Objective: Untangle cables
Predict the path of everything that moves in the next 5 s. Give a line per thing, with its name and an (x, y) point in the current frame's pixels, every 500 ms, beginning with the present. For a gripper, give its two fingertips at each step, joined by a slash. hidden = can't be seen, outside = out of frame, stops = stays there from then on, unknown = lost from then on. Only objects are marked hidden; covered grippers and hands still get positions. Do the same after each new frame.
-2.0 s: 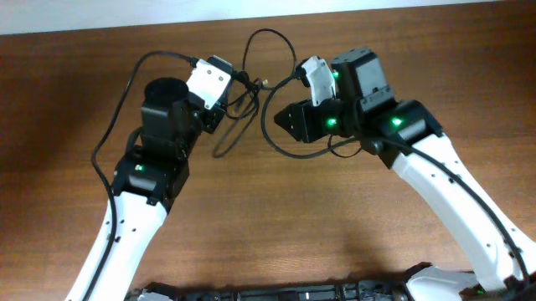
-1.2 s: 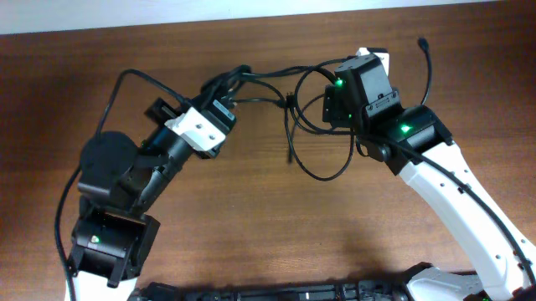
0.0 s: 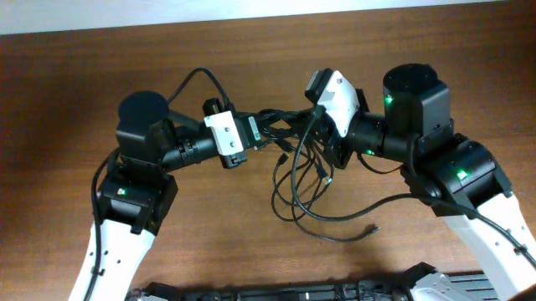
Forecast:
short black cable: (295, 155) (285, 142) (282, 135) (274, 124) (256, 107) (258, 103) (264, 105) (279, 117) (275, 115) (276, 111) (284, 109)
black USB cable: (295, 155) (285, 138) (282, 131) (274, 120) (258, 103) (259, 99) (264, 100) (279, 113) (275, 110) (275, 107) (282, 105)
long black cable: (306, 184) (289, 171) (284, 167) (276, 157) (266, 140) (269, 137) (275, 137) (284, 148) (282, 147) (283, 143) (291, 140)
robot's left gripper: (278, 117)/(278, 117) (241, 85)/(277, 120) (242, 80)/(279, 102) (264, 80)/(264, 80) (253, 67)/(253, 67) (260, 60)/(260, 60) (248, 58)/(248, 58) (269, 66)/(269, 66) (268, 67)/(268, 67) (242, 62)/(242, 62) (261, 69)/(261, 69)
robot's right gripper: (294, 119)/(295, 117) (292, 106)/(292, 106) (283, 111)/(283, 111) (280, 90)/(280, 90) (281, 105)/(300, 73) (304, 79)/(304, 79) (299, 90)/(318, 69) (292, 89)/(299, 77) (296, 85)/(297, 84) (302, 97)/(333, 62) (302, 67)/(345, 34)

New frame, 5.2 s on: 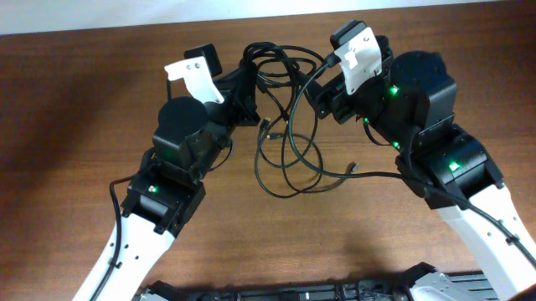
short black cable: (286, 109) (317, 113) (315, 120) (315, 126) (317, 130) (315, 130) (306, 121) (297, 112) (293, 110) (290, 114) (283, 117)
black USB cable: (285, 105) (310, 109) (308, 116) (306, 122) (306, 126) (304, 125) (294, 113) (284, 101) (279, 97) (273, 101) (263, 104)
long black cable: (295, 140) (325, 138) (324, 143) (322, 147) (320, 151) (318, 151) (307, 144) (296, 137) (291, 134) (288, 137) (285, 142)
robot's left gripper: (254, 66)/(254, 66) (284, 83)/(284, 83) (276, 81)/(276, 81) (291, 86)/(291, 86) (292, 83)/(292, 83) (282, 81)/(289, 85) (275, 71)/(294, 83) (278, 76)/(297, 89) (279, 81)/(295, 86) (268, 71)/(284, 76) (266, 72)/(266, 72)
robot's right gripper: (302, 73)/(344, 40) (314, 60)/(360, 31) (323, 56)/(375, 29) (317, 96)/(338, 67) (322, 103)/(340, 77) (321, 93)/(322, 93) (324, 75)/(325, 74) (321, 65)/(321, 65) (310, 72)/(311, 71) (295, 86)/(295, 85) (289, 97)/(312, 70)

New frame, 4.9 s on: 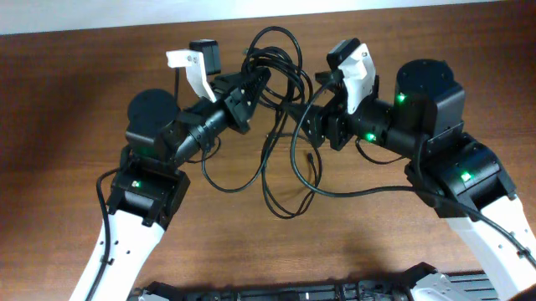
short black cable: (283, 117) (280, 115) (278, 113) (264, 109) (301, 117) (288, 112) (322, 130) (322, 146) (314, 146) stops
black USB cable: (264, 105) (261, 102) (260, 100) (247, 92) (289, 117) (267, 108) (306, 125) (310, 146) (297, 142) stops
long black cable: (285, 142) (284, 141) (283, 140) (275, 134) (306, 146) (291, 136) (322, 146) (318, 163) (310, 159) stops
robot's left gripper: (267, 71)/(267, 71) (267, 71)/(267, 71) (250, 68)/(250, 68) (237, 65)/(237, 65) (286, 91)/(286, 91) (243, 71)/(243, 71) (297, 88)/(297, 88) (188, 55)/(243, 70) (160, 84)/(211, 87) (157, 93)/(207, 94) (157, 93)/(207, 94)
robot's right gripper: (287, 105)/(314, 77) (298, 85)/(302, 80) (312, 86)/(312, 86) (304, 94)/(346, 69) (341, 53)/(398, 48) (389, 53)/(442, 73) (301, 91)/(326, 71) (331, 75)/(351, 66) (308, 93)/(353, 83) (287, 101)/(313, 96) (295, 110)/(295, 110)

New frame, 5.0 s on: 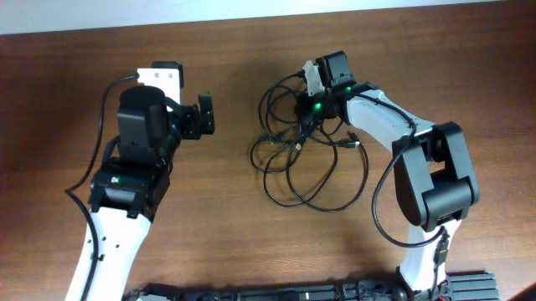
short black cable: (314, 146) (318, 92) (336, 113) (347, 118) (347, 106) (365, 112) (422, 113) (504, 171) (514, 202) (509, 215) (509, 215)
black USB cable: (297, 142) (297, 109) (303, 128) (306, 137) (305, 136) (302, 127) (204, 95) (183, 108) (193, 107) (251, 85) (270, 103)
long black cable: (310, 159) (293, 109) (309, 127) (315, 134) stops
robot's left gripper: (157, 93)/(207, 94) (157, 93)/(207, 93) (157, 93)/(207, 93) (168, 95)/(216, 99) (309, 143)/(310, 166) (304, 128)/(304, 128) (171, 75)/(171, 75) (176, 86)/(176, 86) (183, 87)/(183, 87) (239, 79)/(239, 79) (253, 94)/(253, 94)
robot's right gripper: (295, 110)/(295, 110) outside (353, 54)/(353, 54) (379, 23)/(379, 23) (359, 27)/(359, 27) (388, 31)/(388, 31) (483, 62)/(483, 62) outside outside (424, 79)/(450, 69) (275, 108)/(275, 81)

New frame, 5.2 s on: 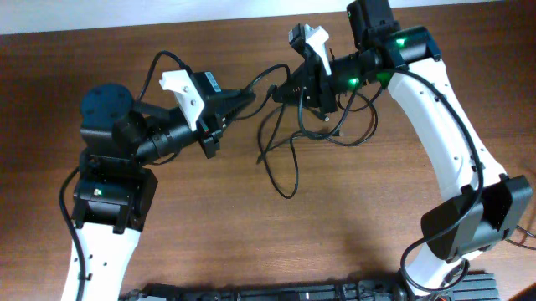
black USB cable: (276, 109) (428, 80) (494, 115) (508, 128) stops
long black cable: (315, 134) (315, 134) (315, 134) (315, 134) (315, 134) (315, 134) (322, 110) (428, 38) (437, 74) (439, 82) (439, 82)
robot's left gripper: (253, 94)/(253, 94) (236, 72)/(267, 119) stops
robot's right gripper: (274, 96)/(274, 96) (497, 0)/(497, 0) outside (502, 80)/(531, 100) (329, 100)/(362, 88) (316, 154)/(328, 130) (333, 96)/(333, 96) outside (469, 19)/(515, 4) (444, 15)/(491, 15) (375, 67)/(412, 73)

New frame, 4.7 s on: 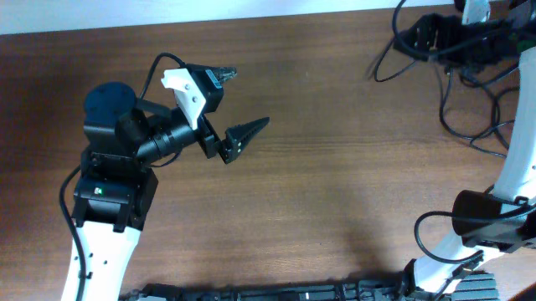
robot's left gripper: (236, 72)/(267, 118) (236, 72)/(267, 118) (236, 72)/(267, 118) (236, 72)/(267, 118) (236, 72)/(267, 118) (236, 71)/(267, 117) (236, 71)/(267, 118) (191, 110)/(234, 131) (148, 179)/(192, 176) (136, 180)/(181, 175) (136, 181)/(181, 175)
robot's right gripper: (393, 49)/(427, 59) (378, 71)/(418, 75) (347, 87)/(388, 75) (361, 127)/(405, 115) (358, 163)/(398, 152) (364, 169)/(407, 157) stops

